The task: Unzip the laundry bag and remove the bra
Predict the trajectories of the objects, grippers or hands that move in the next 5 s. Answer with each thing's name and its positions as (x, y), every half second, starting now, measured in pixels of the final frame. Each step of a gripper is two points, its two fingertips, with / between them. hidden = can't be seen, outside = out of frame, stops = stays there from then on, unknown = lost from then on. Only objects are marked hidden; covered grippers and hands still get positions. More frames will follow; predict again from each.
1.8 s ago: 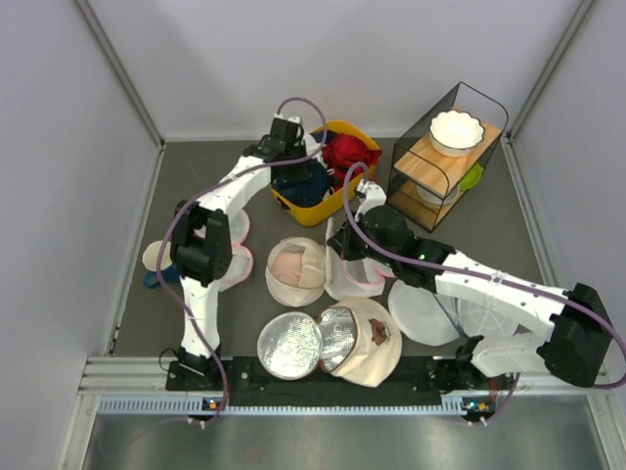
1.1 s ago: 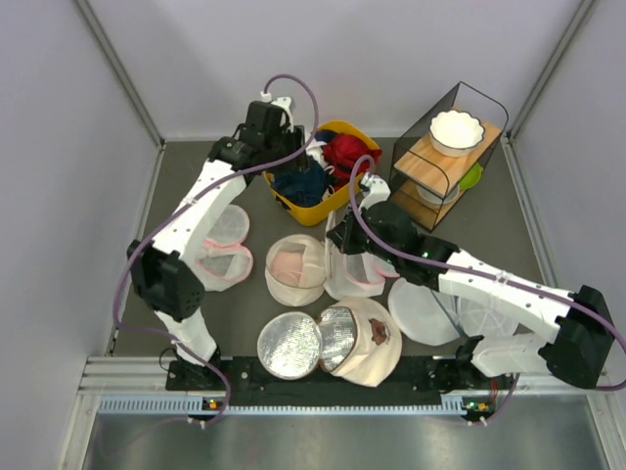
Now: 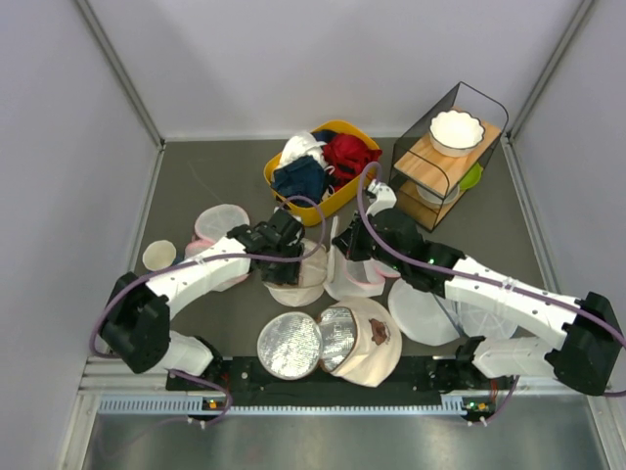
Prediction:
pale pink bra: (291, 267) (291, 267) (296, 258) (296, 241) (292, 259) (294, 268) (298, 266) (304, 256) (306, 252) (314, 245) (318, 234)
cream round mesh laundry bag: (298, 269) (296, 273) (296, 261) (293, 246) (297, 262) (299, 271) (299, 270) (300, 258) (292, 255) (288, 263) (288, 284)
robot's left gripper: (283, 282)/(297, 284) (283, 290)/(298, 291) (290, 269)/(290, 269) (295, 252)/(295, 252) (288, 267)/(305, 268) (287, 262)/(303, 261) (300, 269)/(302, 269) (307, 250)/(307, 250) (311, 243)/(311, 243) (318, 238)/(318, 238) (321, 233)/(321, 233)

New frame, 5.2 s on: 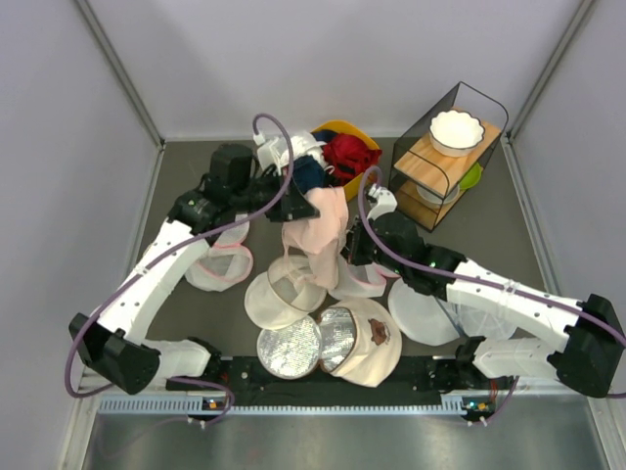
pale pink bra: (319, 231) (319, 179) (329, 142) (339, 119) (345, 141) (350, 158) (350, 157) (346, 156) stops
cream round mesh laundry bag: (288, 291) (288, 291) (290, 289) (292, 287) (292, 287) (292, 287) (292, 286) (292, 285) (291, 282) (284, 278) (284, 282)
robot's left gripper: (318, 213)/(318, 213) (305, 152)/(305, 152) (321, 99)/(321, 99) (327, 95)/(327, 95) (334, 140)/(334, 140) (338, 160)/(338, 160) (332, 161)/(339, 158) (328, 149)/(349, 140) (321, 126)/(345, 116) (230, 112)/(254, 96) (226, 151)/(249, 137)
robot's right gripper: (335, 245)/(335, 245) (337, 245)/(337, 245) (349, 246)/(349, 246) (353, 250)/(353, 250) (352, 249)/(352, 249) (352, 249)/(352, 249) (354, 245)/(354, 245) (355, 243)/(355, 243) (336, 237)/(336, 237) (285, 222)/(285, 222) (274, 230)/(302, 219)

